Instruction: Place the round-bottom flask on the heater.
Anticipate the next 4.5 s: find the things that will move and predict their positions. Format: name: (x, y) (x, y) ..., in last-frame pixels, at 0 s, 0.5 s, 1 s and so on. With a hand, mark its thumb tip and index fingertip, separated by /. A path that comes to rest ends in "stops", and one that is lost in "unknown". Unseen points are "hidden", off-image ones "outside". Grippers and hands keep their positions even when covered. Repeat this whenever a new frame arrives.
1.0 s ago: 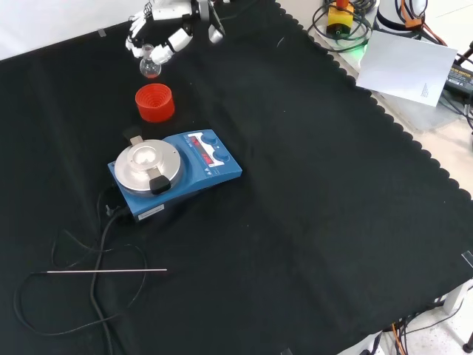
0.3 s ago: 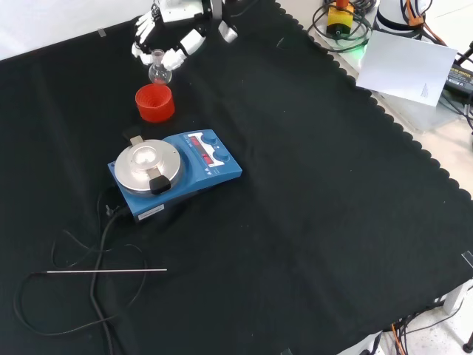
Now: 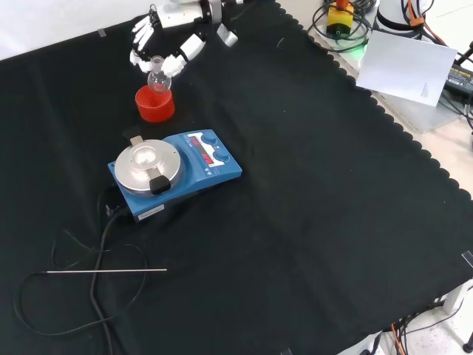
clear glass round-bottom flask: (159, 76) (152, 95) (146, 121) (143, 136) (143, 146) (142, 147) stops
white robot hand: (166, 70)/(150, 67) (160, 89)/(143, 87) (154, 114)/(137, 113) (152, 129)/(135, 129) (149, 137)/(132, 138) (148, 138)/(131, 139) (148, 142)/(131, 142) (148, 144)/(131, 144) (149, 142)/(128, 141) (152, 143)/(119, 140)

